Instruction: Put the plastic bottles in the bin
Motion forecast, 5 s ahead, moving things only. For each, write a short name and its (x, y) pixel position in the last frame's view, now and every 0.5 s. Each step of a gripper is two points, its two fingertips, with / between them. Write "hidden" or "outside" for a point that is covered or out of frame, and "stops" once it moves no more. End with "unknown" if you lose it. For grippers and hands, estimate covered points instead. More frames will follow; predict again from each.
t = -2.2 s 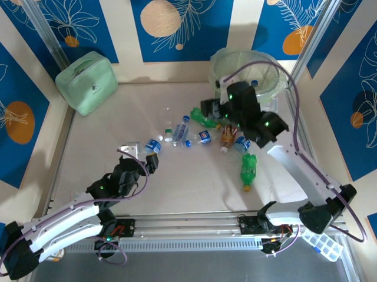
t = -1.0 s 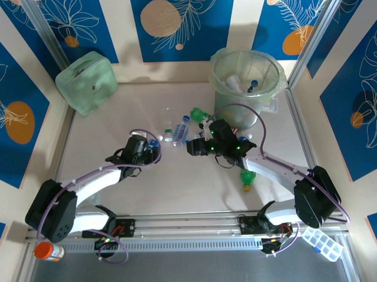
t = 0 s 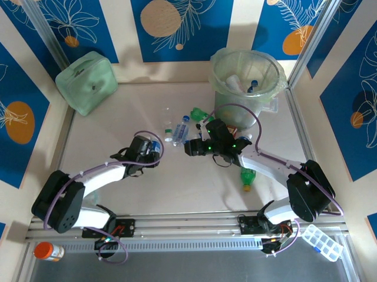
clear bottle with blue label and white cap: (151, 151) (158, 149) (181, 150) (186, 149) (187, 147) (200, 126) (215, 101) (230, 76) (240, 68) (242, 77) (243, 86)
robot's left gripper: (146, 157)/(156, 157) (151, 154)/(160, 155) (175, 155)/(182, 157) (182, 153)/(188, 155) (183, 150)/(190, 152) (171, 145)/(186, 152) (149, 148)/(167, 151) (143, 152)/(162, 152) (147, 153)/(164, 153) stops
robot's right gripper: (187, 147)/(199, 144) (187, 145)/(197, 146) (182, 144)/(191, 146) (186, 142)/(193, 144) (189, 141)/(194, 142) (189, 143)/(194, 143) (196, 131)/(204, 130) (228, 73)/(239, 75) (238, 57)/(249, 58) (243, 72)/(255, 71) (237, 84)/(251, 82)

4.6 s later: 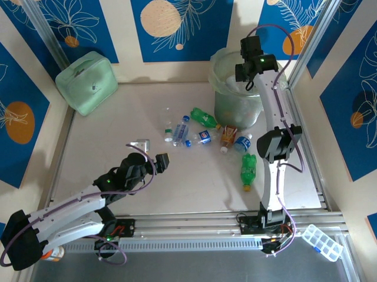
clear bottle with blue label and white cap: (242, 79) (243, 88) stops
green bottle with yellow cap: (248, 172) (248, 172) (248, 172) (248, 172) (248, 172) (248, 172) (248, 172) (247, 171) (246, 169) (245, 167) (246, 162)
robot's left gripper: (147, 153)/(165, 154) (147, 154)/(165, 154) (147, 153)/(165, 154) (146, 153)/(164, 153) (145, 152)/(163, 152) (146, 152)/(164, 153) (163, 158)/(178, 162) (167, 160)/(182, 163) stops
robot's right gripper: (243, 76)/(254, 74) (235, 85)/(251, 82) (236, 75)/(251, 72) (240, 83)/(247, 82) (239, 77)/(248, 76) (221, 86)/(231, 84) (218, 149)/(230, 148) (238, 164)/(257, 170) (242, 162)/(255, 170) (242, 164)/(253, 172) (245, 160)/(254, 167)

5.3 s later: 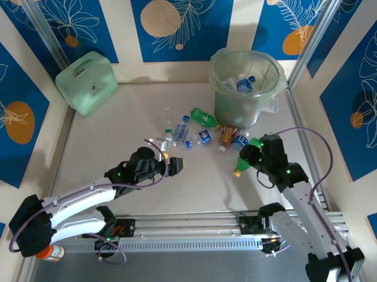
green bottle with yellow cap: (247, 156) (245, 97) (240, 63) (235, 73) (230, 82) (228, 86) stops
robot's right gripper: (245, 152)/(255, 157) (239, 85)/(251, 86) (238, 56)/(249, 55) (229, 74)/(240, 71) (222, 86)/(233, 82) (221, 88)/(236, 82) (228, 72)/(245, 70) (235, 102)/(245, 105) (237, 140)/(249, 149) (238, 143)/(249, 154) (236, 144)/(246, 154)

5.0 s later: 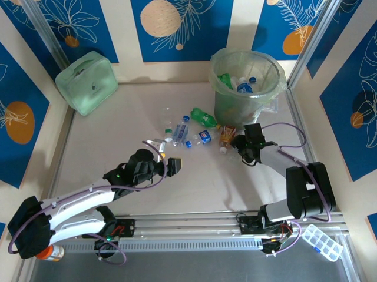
clear bottle with blue label and white cap: (238, 147) (240, 147) (244, 125) (251, 87) (253, 66) (251, 73) (251, 74) stops
robot's left gripper: (165, 155)/(180, 159) (165, 155)/(180, 159) (165, 155)/(180, 159) (165, 154)/(179, 158) (165, 154)/(180, 159) (165, 155)/(180, 159) (165, 155)/(180, 159) (165, 154)/(179, 158) (164, 154)/(179, 158) (162, 152)/(177, 157) (155, 138)/(172, 136)
robot's right gripper: (236, 144)/(246, 154) (240, 146)/(247, 154) (239, 138)/(247, 143) (253, 67)/(262, 74) (245, 63)/(252, 70) (241, 70)/(250, 79) (240, 71)/(252, 81) (242, 63)/(247, 67) (241, 72)/(246, 76) (233, 67)/(240, 70) (208, 130)/(216, 130)

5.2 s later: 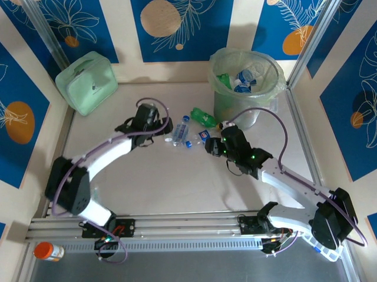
clear bottle with green neck label: (168, 124) (167, 124) (167, 124) (163, 123) (171, 127) (181, 135) (187, 138) (193, 139) (198, 140) (216, 113) (241, 64)
robot's left gripper: (149, 128)/(167, 124) (156, 112)/(175, 110) (158, 115)/(172, 113) (158, 115)/(167, 114) (160, 111)/(168, 108) (180, 120)/(181, 118) (189, 129)/(189, 128) (192, 130)/(191, 129) (181, 127)/(185, 129) (158, 143)/(172, 145) (159, 150)/(172, 153)
robot's right gripper: (209, 141)/(219, 142) (213, 135)/(223, 136) (212, 136)/(222, 137) (211, 137)/(220, 137) (208, 138)/(217, 138) (195, 141)/(203, 142) (189, 143)/(193, 143) (191, 143)/(194, 143) (198, 141)/(202, 139) (212, 121)/(221, 121) (244, 53)/(256, 56)

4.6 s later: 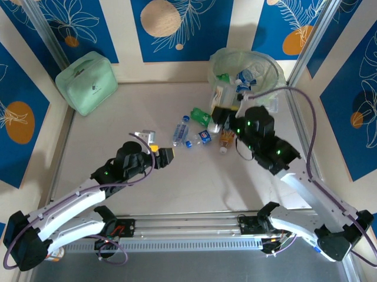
clear bottle with green neck label: (220, 106) (246, 53) (242, 67) (239, 77) stops
robot's left gripper: (158, 147)/(172, 149) (159, 150)/(173, 152) (162, 151)/(175, 153) (161, 151)/(174, 153) (157, 149)/(172, 151) (155, 151)/(172, 152) (166, 139)/(185, 139) (170, 133)/(187, 133) (172, 136)/(185, 137) (171, 136)/(180, 138) (169, 137)/(178, 137)
robot's right gripper: (217, 107)/(228, 108) (245, 53)/(257, 56) (236, 75)/(247, 76) (228, 84)/(244, 84) (234, 73)/(254, 72) (211, 130)/(223, 128) (214, 144)/(224, 143) (219, 137)/(229, 138) stops

